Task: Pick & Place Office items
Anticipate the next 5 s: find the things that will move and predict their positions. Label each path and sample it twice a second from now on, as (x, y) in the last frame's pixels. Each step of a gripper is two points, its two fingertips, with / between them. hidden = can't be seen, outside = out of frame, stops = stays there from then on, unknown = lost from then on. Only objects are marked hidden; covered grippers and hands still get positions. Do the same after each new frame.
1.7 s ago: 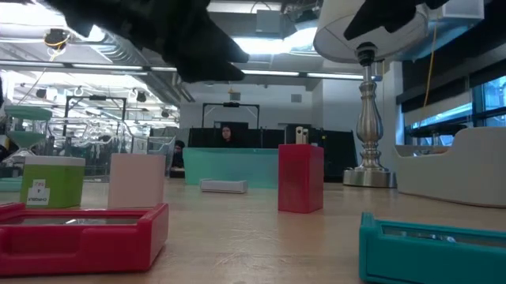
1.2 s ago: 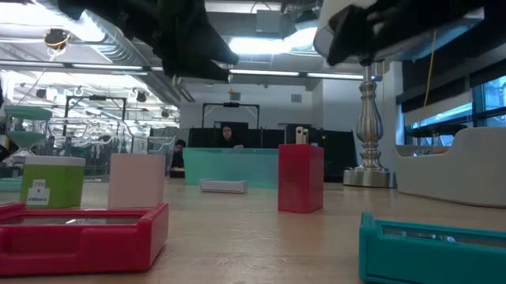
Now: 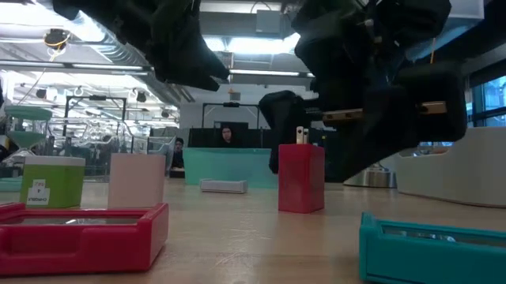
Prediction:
red plug adapter: (301, 177) (295, 135) (265, 95) (267, 140) (272, 161) (273, 162) (268, 170) stops
robot's left gripper: (219, 89)/(228, 77) (215, 93)/(224, 84) (213, 94)/(225, 87) (213, 95)/(225, 90) (213, 95)/(225, 90) (213, 96)/(225, 90) (213, 95)/(225, 90) (208, 105)/(207, 83) (180, 103)/(172, 75) (164, 144)/(154, 123) (150, 179)/(135, 172)
robot's right gripper: (334, 173)/(273, 168) (296, 153)/(278, 153) (254, 90)/(258, 93) (255, 134)/(263, 137) (258, 157)/(265, 159) (264, 162)/(271, 164) (257, 157)/(270, 160) (269, 105)/(283, 114) (275, 83)/(286, 96) (280, 75)/(293, 88) (284, 67)/(297, 79)

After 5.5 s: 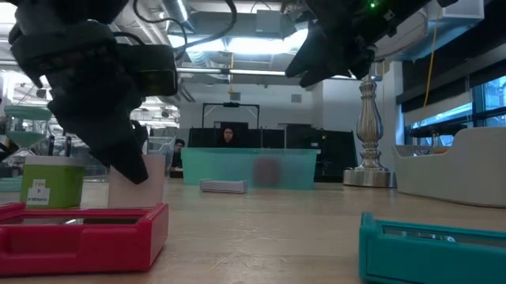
pink plug adapter: (137, 181) (180, 137) (208, 108) (209, 143) (208, 153) (208, 162) (210, 169) stops
robot's left gripper: (150, 194)/(145, 182) (196, 142)/(197, 132) (217, 120)/(224, 115) (212, 155)/(219, 152) (207, 159)/(214, 156) (207, 159)/(215, 156) (218, 128)/(227, 122) (215, 63)/(210, 39) (143, 81)/(124, 43) (93, 120)/(57, 98) (81, 140)/(43, 118)

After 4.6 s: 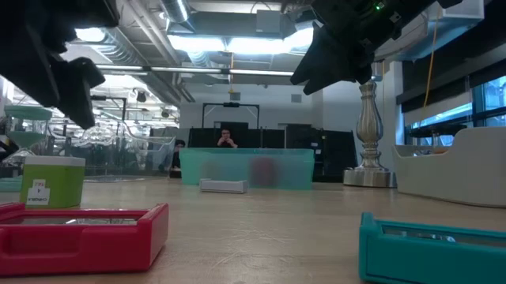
green plug adapter: (53, 181) (53, 181) (53, 181) (70, 168) (123, 143) (225, 103) (218, 133) (219, 163) (220, 169) stops
robot's left gripper: (89, 127)/(55, 106) (75, 152)/(32, 136) (72, 183)/(21, 183) (65, 189)/(32, 189) (193, 101)/(190, 99) (227, 104)/(235, 104) (219, 134)/(227, 133) (226, 152)/(234, 153) (224, 153)/(235, 155) (229, 134)/(242, 133) (249, 58)/(248, 34)

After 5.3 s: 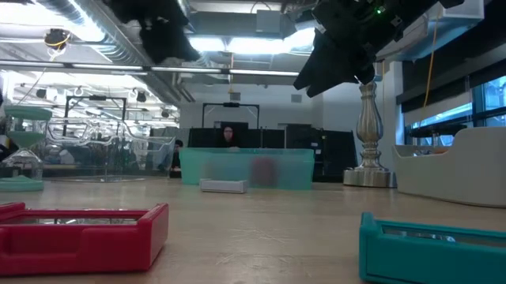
small white box: (224, 186) (224, 186) (224, 186) (224, 186) (224, 186) (223, 181) (221, 156) (176, 104) (147, 110) (142, 150) (141, 168)
robot's left gripper: (197, 59)/(187, 27) (177, 91)/(158, 81) (210, 164)/(205, 173) (221, 172)/(218, 180) (230, 175)/(227, 177) (228, 193)/(226, 196) (223, 179)/(226, 177) (182, 87)/(189, 85) (139, 113)/(150, 114) (142, 155)/(153, 156) (140, 165)/(152, 167)

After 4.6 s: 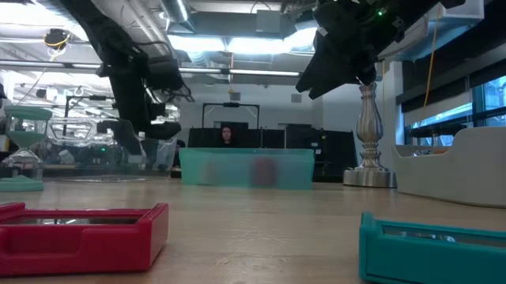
small white box: (143, 156) (141, 172) (141, 174) (141, 174) (141, 174) (141, 174) hidden hidden (141, 174) hidden (141, 174)
flat red case: (77, 239) (77, 239) (77, 239) (77, 239) (77, 239) (77, 239) (88, 234) (103, 225) (127, 215) (127, 216) (167, 130)
robot's left gripper: (142, 161)/(152, 163) (140, 165)/(153, 167) (140, 135)/(153, 138) (182, 95)/(186, 80) (177, 65)/(151, 13) (146, 137)/(46, 91) (145, 195)/(15, 224) (153, 193)/(43, 225) (164, 146)/(87, 147) (157, 211)/(87, 242) (163, 182)/(134, 193)

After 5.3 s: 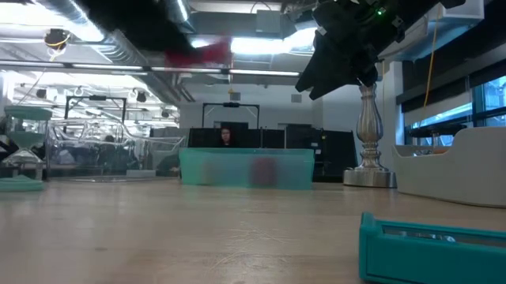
flat red case: (198, 54) (144, 72) (123, 127) (124, 147) (122, 161) (117, 170) (115, 175) stops
robot's left gripper: (202, 59)/(200, 52) (140, 76)/(151, 77) (120, 130)/(130, 135) (130, 154)/(141, 155) (121, 163)/(133, 164) (125, 154)/(140, 156) (160, 113)/(169, 108) (183, 66)/(188, 52) (180, 50)/(183, 34) stops
robot's right gripper: (297, 89)/(310, 98) (297, 89)/(310, 98) (297, 90)/(310, 98) (298, 90)/(310, 98) (298, 90)/(310, 98) (298, 90)/(310, 98) (303, 85)/(312, 98) (407, 5)/(373, 52) outside/(468, 142) outside/(422, 178) outside/(401, 194)

